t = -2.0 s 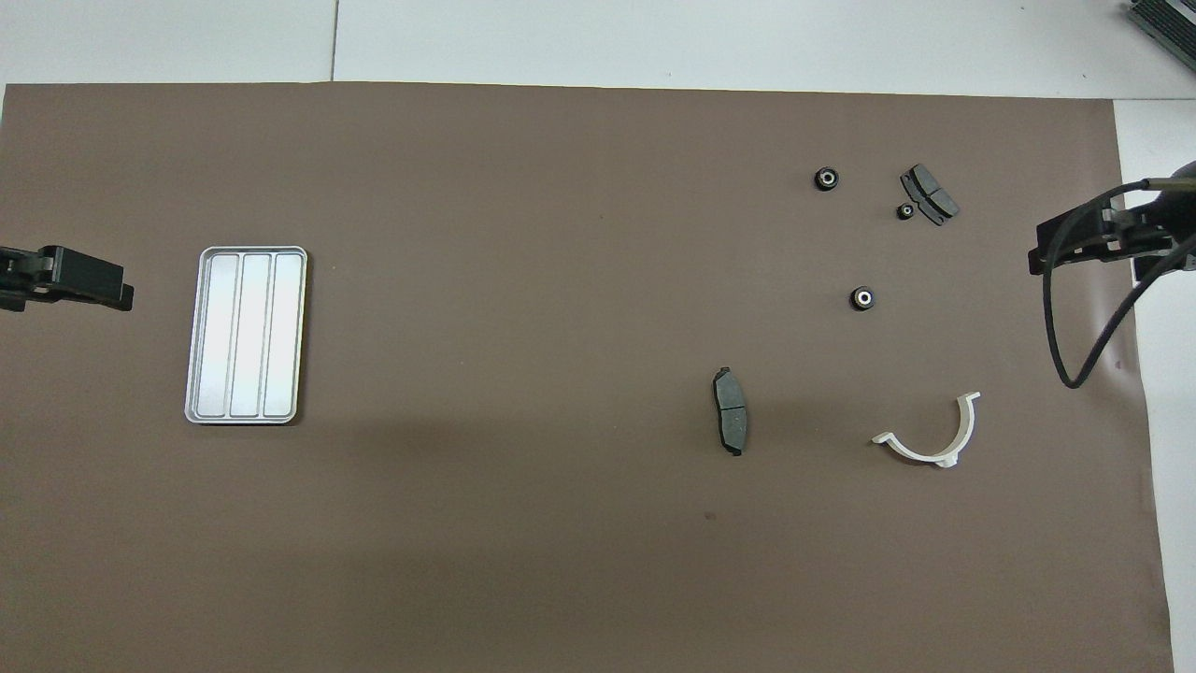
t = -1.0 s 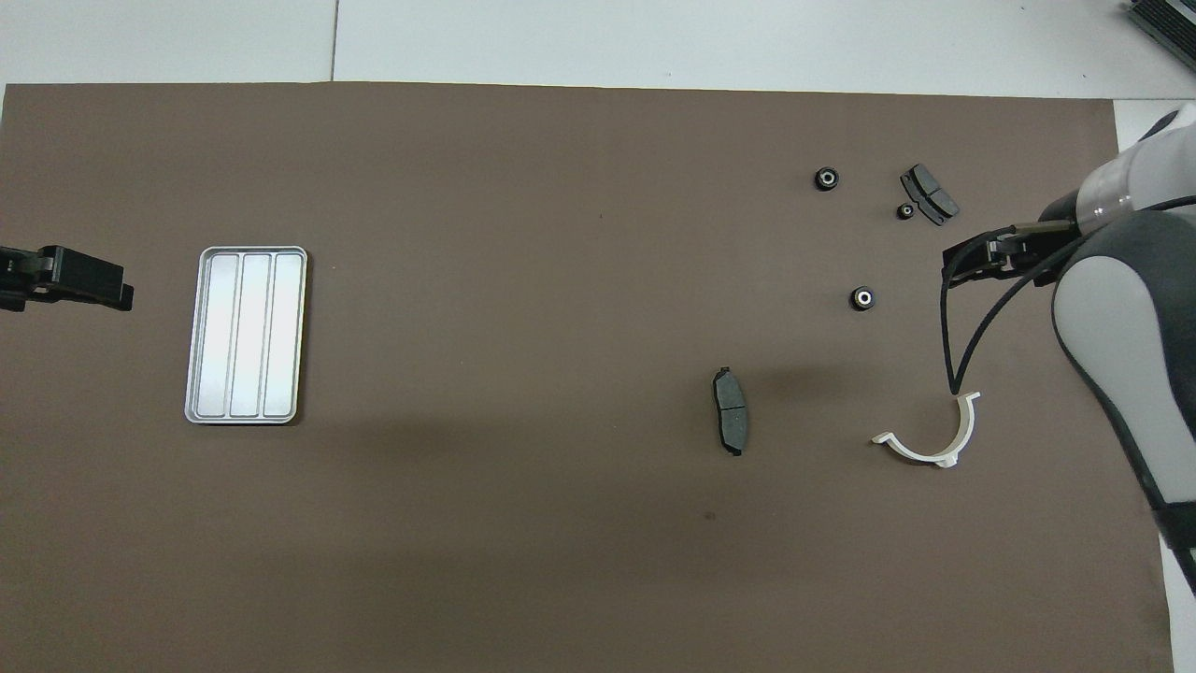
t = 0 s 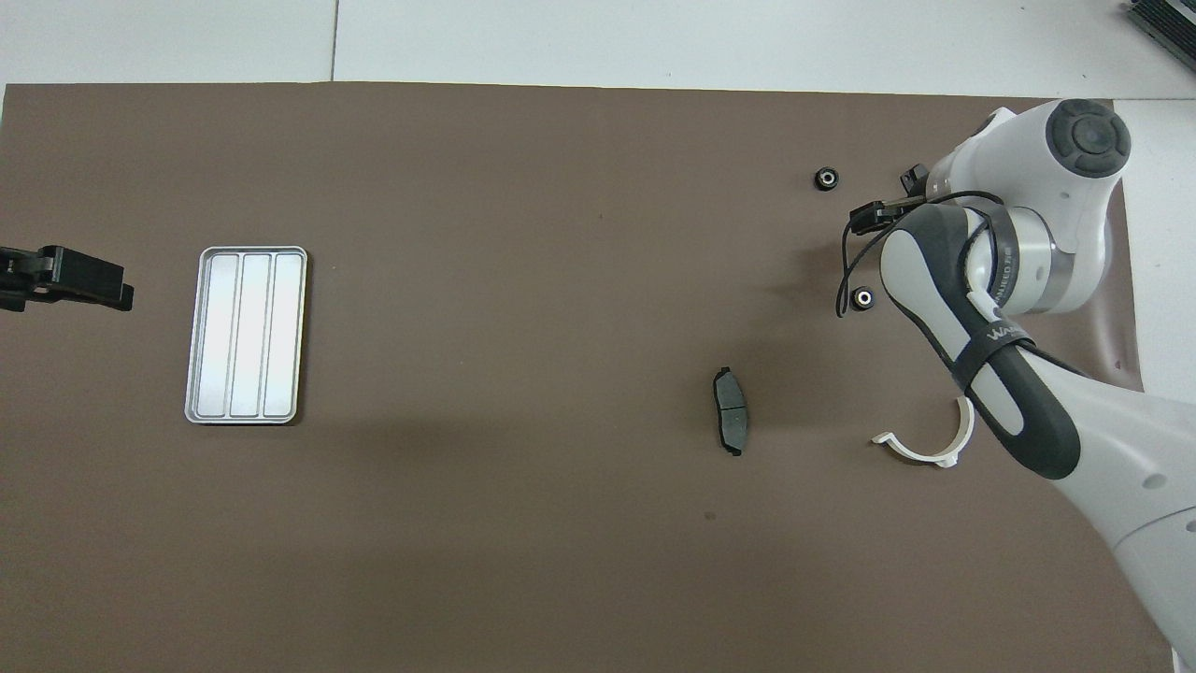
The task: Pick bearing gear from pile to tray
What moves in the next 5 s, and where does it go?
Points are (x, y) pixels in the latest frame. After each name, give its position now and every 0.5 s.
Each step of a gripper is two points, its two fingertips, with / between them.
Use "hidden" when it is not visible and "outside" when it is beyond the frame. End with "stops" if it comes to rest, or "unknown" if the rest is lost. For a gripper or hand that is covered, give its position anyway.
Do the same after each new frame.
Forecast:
robot's left gripper: (119, 297)/(18, 299) (119, 297)/(18, 299) (119, 297)/(18, 299) (119, 297)/(18, 299) (119, 297)/(18, 299) (119, 297)/(18, 299) (119, 297)/(18, 299) (119, 297)/(18, 299) (119, 297)/(18, 299) (131, 278)/(31, 279) (167, 278)/(72, 282)
robot's right gripper: (928, 220)/(864, 227) (891, 204)/(829, 214) (868, 178)/(810, 189) (861, 170)/(815, 179) (853, 169)/(810, 177) (846, 171)/(812, 177) (833, 172)/(811, 177) (754, 178)/(732, 184) (611, 225)/(589, 234) (515, 283)/(494, 296) (484, 298)/(464, 314)

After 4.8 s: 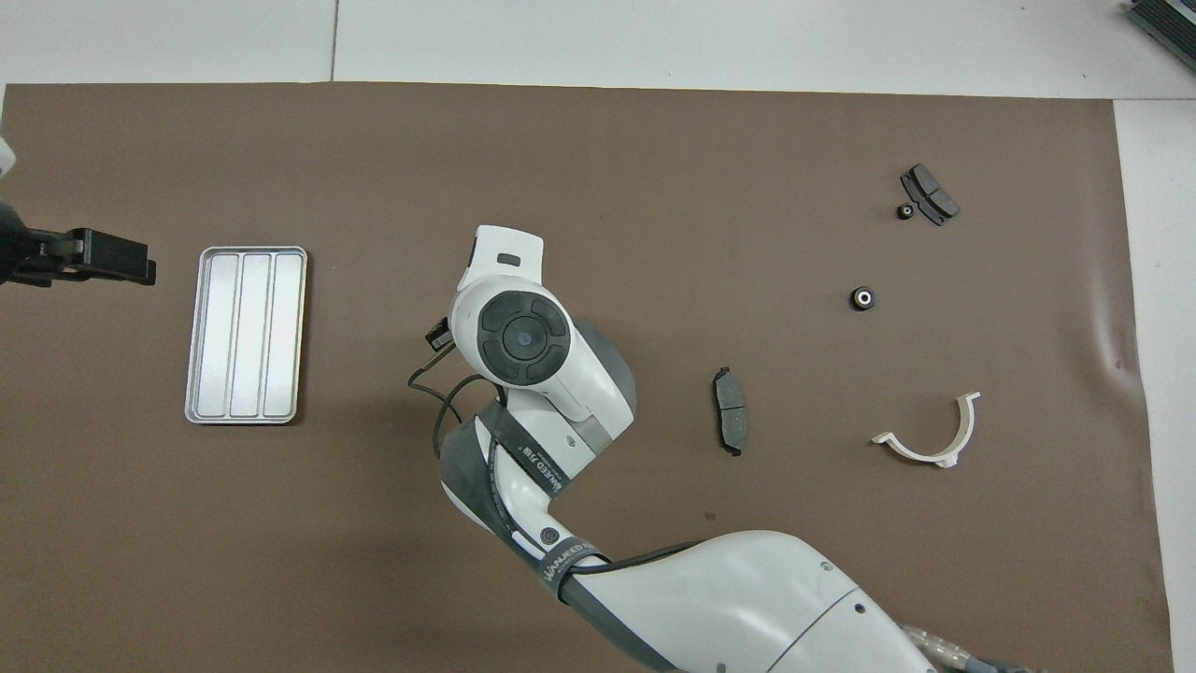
black bearing gear: hidden hidden (475, 323) (475, 323) hidden hidden hidden hidden (319, 290) (212, 308) (238, 341)
robot's left gripper: (156, 276)/(60, 280) (209, 267)/(119, 279) (343, 254)/(272, 282) (468, 277)/(415, 317) (493, 294)/(446, 336) (492, 312)/(461, 340) (485, 316)/(468, 332) (451, 300)/(433, 316) (248, 280)/(223, 295) (195, 305)/(172, 318) (242, 334)/(221, 346)
robot's right gripper: (483, 297)/(463, 312) (490, 302)/(447, 336) (581, 246)/(532, 279) (777, 160)/(719, 184) (911, 163)/(853, 171) (930, 199)/(881, 201) (926, 209)/(882, 210) (932, 221)/(892, 221) (929, 213)/(898, 214) (922, 216)/(899, 216) (917, 216)/(902, 216)

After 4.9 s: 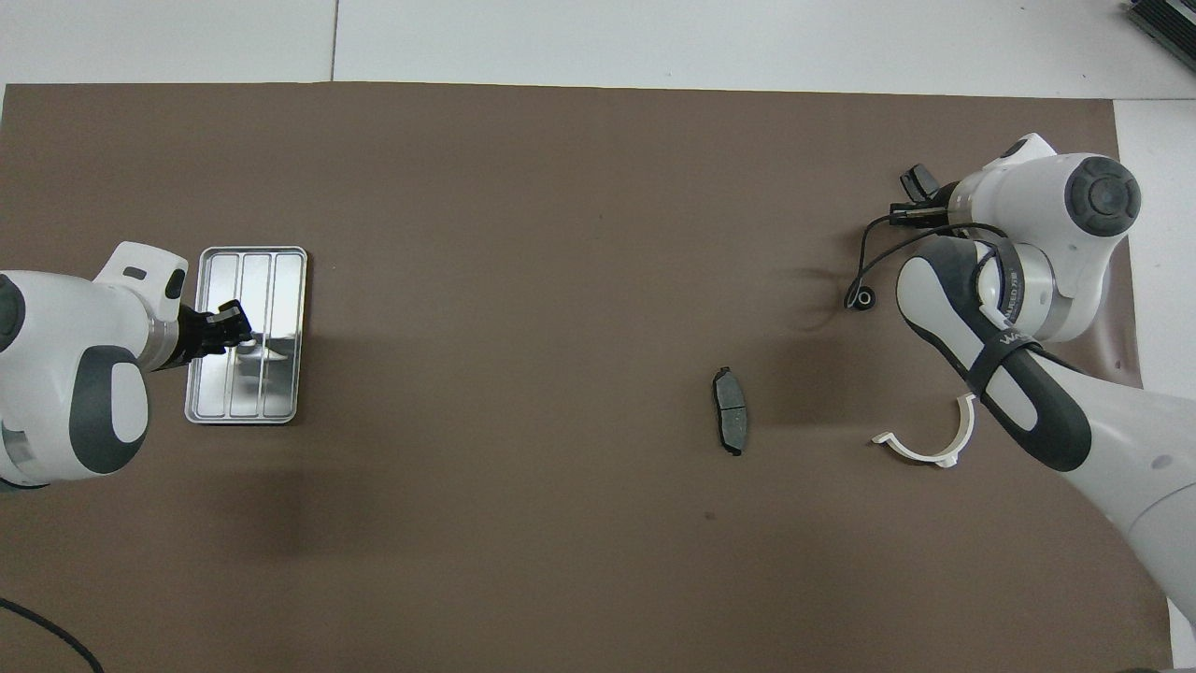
small black bearing gear: hidden (798, 194) (679, 222) (534, 287) (489, 322) (482, 335) (482, 335) hidden hidden hidden hidden
robot's left gripper: (241, 331)/(219, 343) (250, 344)/(226, 357) (268, 315)/(204, 341) (313, 263)/(244, 295) (339, 261)/(271, 296) (362, 256)/(297, 294) (460, 288)/(405, 327) (496, 318)/(459, 346) (491, 324)/(469, 340) stops
robot's right gripper: (918, 216)/(903, 216) (869, 203)/(854, 205) (679, 230)/(664, 235) (539, 286)/(525, 294) (512, 316)/(482, 336) (579, 273)/(529, 299) (756, 190)/(703, 213) (866, 195)/(811, 212) (883, 250)/(836, 262) (885, 272)/(845, 283) (880, 286)/(844, 295)

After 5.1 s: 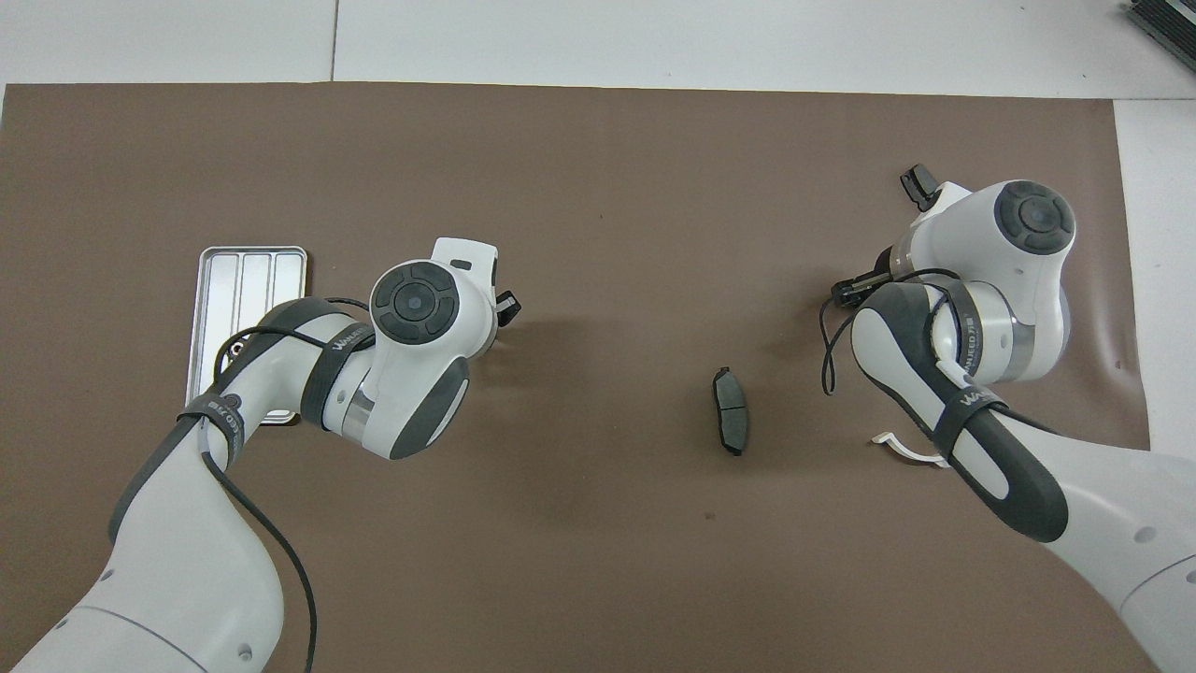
small black bearing gear: hidden (293, 284) (241, 290) (237, 299) (254, 303) (254, 303) (254, 303) (254, 303) hidden hidden (254, 303)
robot's left gripper: (482, 324)/(469, 334) (321, 282)/(305, 292) (225, 289)/(208, 299) (246, 296)/(231, 305) (263, 297)/(238, 311) (277, 261)/(213, 293) (298, 233)/(227, 267) (354, 228)/(286, 267) (449, 249)/(393, 295) (518, 295)/(471, 338) (525, 328)/(502, 350)
robot's right gripper: (880, 289)/(845, 298) (879, 298)/(850, 306) (880, 292)/(858, 297) (870, 272)/(848, 278) (714, 264)/(691, 275) (588, 307)/(566, 321) (531, 337)/(512, 352) (544, 328)/(502, 356) (658, 281)/(604, 304) (895, 247)/(811, 256) (1067, 286)/(966, 283)

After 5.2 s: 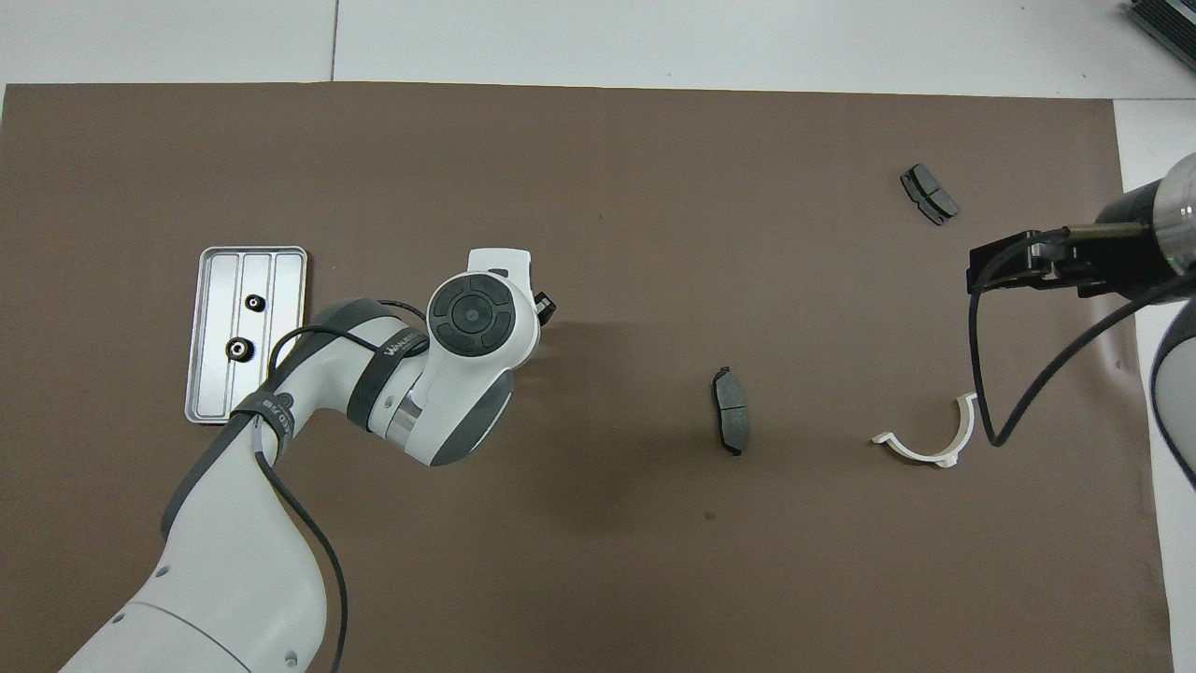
black bearing gear: hidden hidden hidden (243, 328) (234, 365) (253, 381) (263, 385) stops
robot's left gripper: (525, 328)/(503, 350) (519, 331)/(501, 348) (378, 287)/(358, 305) (240, 319)/(215, 334) (248, 364)/(225, 379) (262, 369)/(240, 384) (275, 361)/(231, 391) (238, 315)/(165, 335) (207, 304)/(122, 305) (178, 304)/(81, 304) (133, 293)/(29, 297)
robot's right gripper: (1078, 284)/(975, 281) (1072, 297)/(970, 295) (1073, 313)/(971, 309) stops

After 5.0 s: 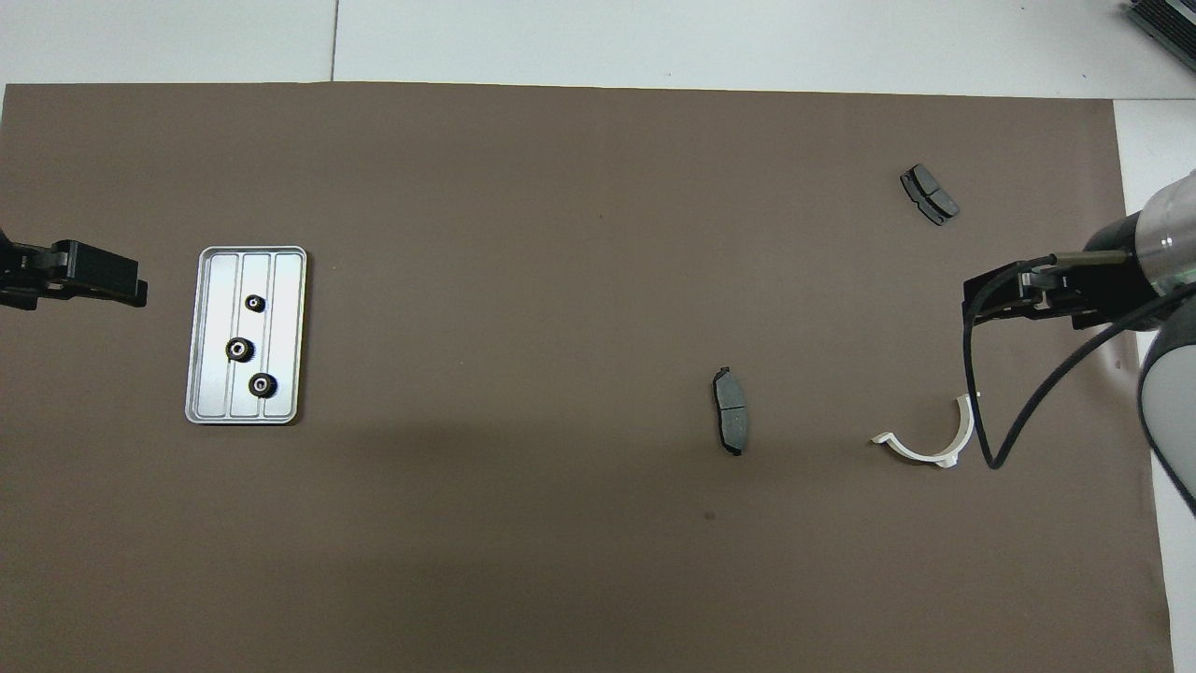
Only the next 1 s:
robot's left gripper: (134, 292)/(30, 297) (147, 302)/(45, 304) (152, 311)/(51, 313)

